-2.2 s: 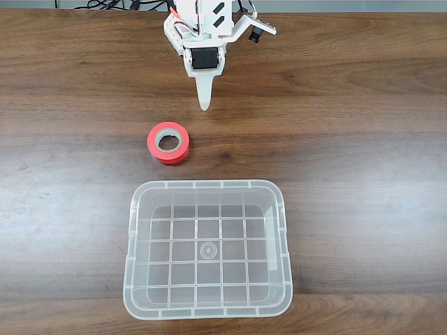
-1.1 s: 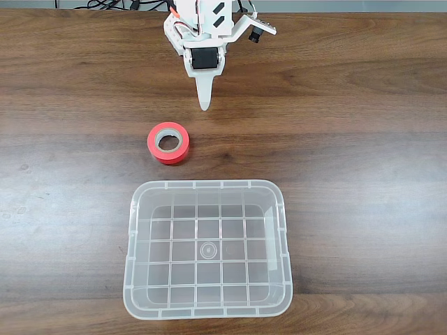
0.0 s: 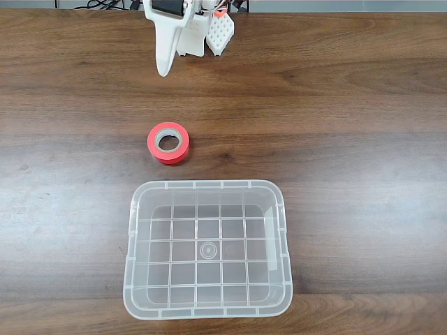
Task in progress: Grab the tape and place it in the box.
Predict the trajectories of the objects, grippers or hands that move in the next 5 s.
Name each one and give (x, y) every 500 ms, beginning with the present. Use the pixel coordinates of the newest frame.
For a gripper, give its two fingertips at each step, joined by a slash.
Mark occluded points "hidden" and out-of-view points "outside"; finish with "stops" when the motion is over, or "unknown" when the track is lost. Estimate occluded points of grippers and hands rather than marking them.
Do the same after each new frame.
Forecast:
red tape roll: (168, 143) (168, 143) (168, 143) (168, 143) (168, 143) (167, 142) (166, 138) (177, 129) (195, 117) (202, 129) (206, 184)
gripper: (162, 78)/(162, 78) (159, 91)/(159, 91) (160, 126)/(160, 126) (163, 125)/(163, 126) (165, 123)/(163, 140) (168, 124)/(167, 138) (167, 125)/(167, 129) (173, 114)/(173, 119) (196, 97)/(196, 102) (196, 98)/(197, 102) (204, 170)/(205, 175)

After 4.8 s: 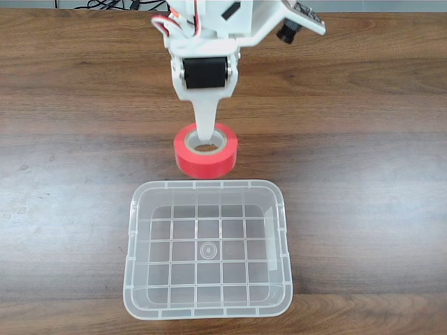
red tape roll: (205, 150) (206, 234) (213, 243) (219, 252) (222, 255) stops
gripper: (202, 131)/(203, 135) (205, 209)/(206, 215) (216, 214)/(217, 220) (215, 206)/(219, 225) (212, 166)/(212, 169) (204, 71)/(204, 72) (213, 100)/(213, 100) (205, 119)/(205, 119) stops

